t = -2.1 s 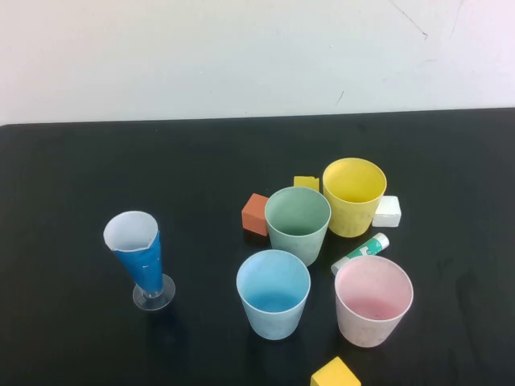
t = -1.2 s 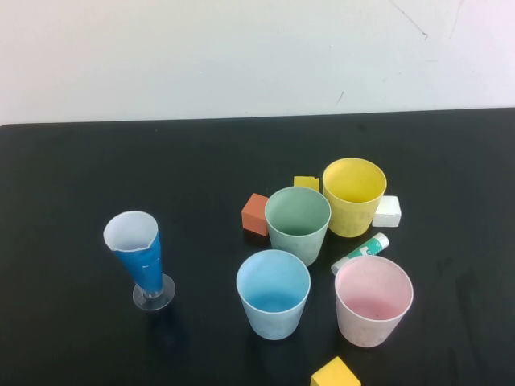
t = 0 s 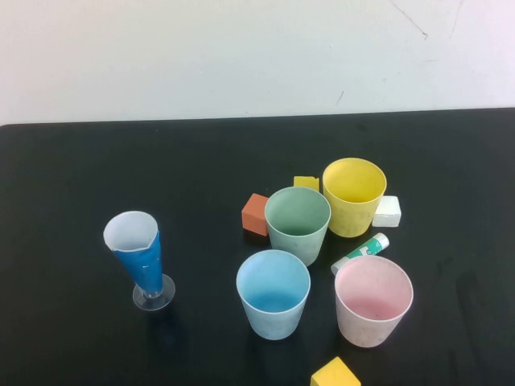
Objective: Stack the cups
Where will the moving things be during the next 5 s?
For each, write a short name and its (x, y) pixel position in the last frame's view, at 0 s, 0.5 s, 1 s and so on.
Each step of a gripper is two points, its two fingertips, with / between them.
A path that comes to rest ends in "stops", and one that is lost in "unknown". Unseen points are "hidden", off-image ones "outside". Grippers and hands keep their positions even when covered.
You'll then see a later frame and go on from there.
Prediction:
light blue cup: (274, 294) (274, 294) (274, 294) (274, 294) (274, 294) (274, 294) (274, 294) (274, 294) (265, 268) (321, 245) (361, 262)
robot's left gripper: outside outside outside (32, 334)/(32, 334) (79, 279)/(79, 279) (211, 271)/(211, 271) (245, 243)/(276, 265) (243, 274)/(267, 292) (252, 256)/(253, 257) (328, 237)/(329, 238) (348, 254)/(354, 259)

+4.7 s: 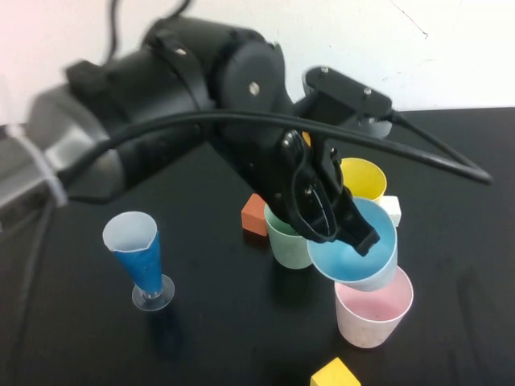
light blue cup: (354, 245) (366, 273) (373, 289) stops
yellow cup: (354, 197) (354, 197) (354, 197) (354, 197) (354, 197) (354, 197) (354, 197) (354, 175) (338, 151) (296, 143) (299, 189)
robot's left gripper: (350, 240)/(350, 240) (342, 246)/(365, 264) (288, 205)/(289, 206) (157, 300)/(157, 301) outside outside outside outside outside stops
robot's right gripper: outside outside outside outside (505, 120)/(505, 120) (425, 151)/(433, 144) (368, 160)/(394, 138) (365, 192)/(377, 181) (369, 92)/(370, 91) (310, 126)/(311, 125) (315, 168)/(317, 166)

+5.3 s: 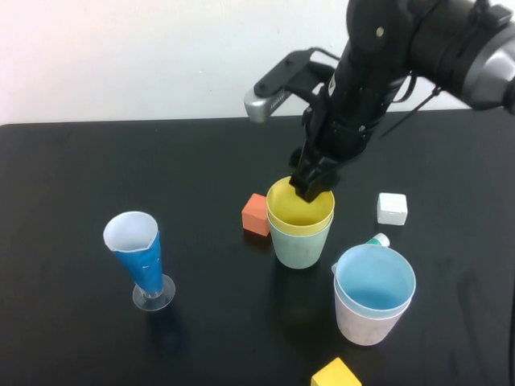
yellow cup: (300, 216) (320, 174) (371, 68) (414, 200) (412, 235) (396, 249) (377, 272) stops
green cup: (299, 227) (315, 185) (355, 82) (403, 211) (403, 247) (389, 262) (374, 281) stops
robot's right gripper: (305, 196)/(324, 174) (308, 215)/(311, 212) (361, 68)/(364, 63) (411, 216)/(413, 211) (407, 227)/(409, 223) (391, 242)/(394, 236) (394, 235)/(410, 212) (434, 207)/(452, 184) outside outside outside

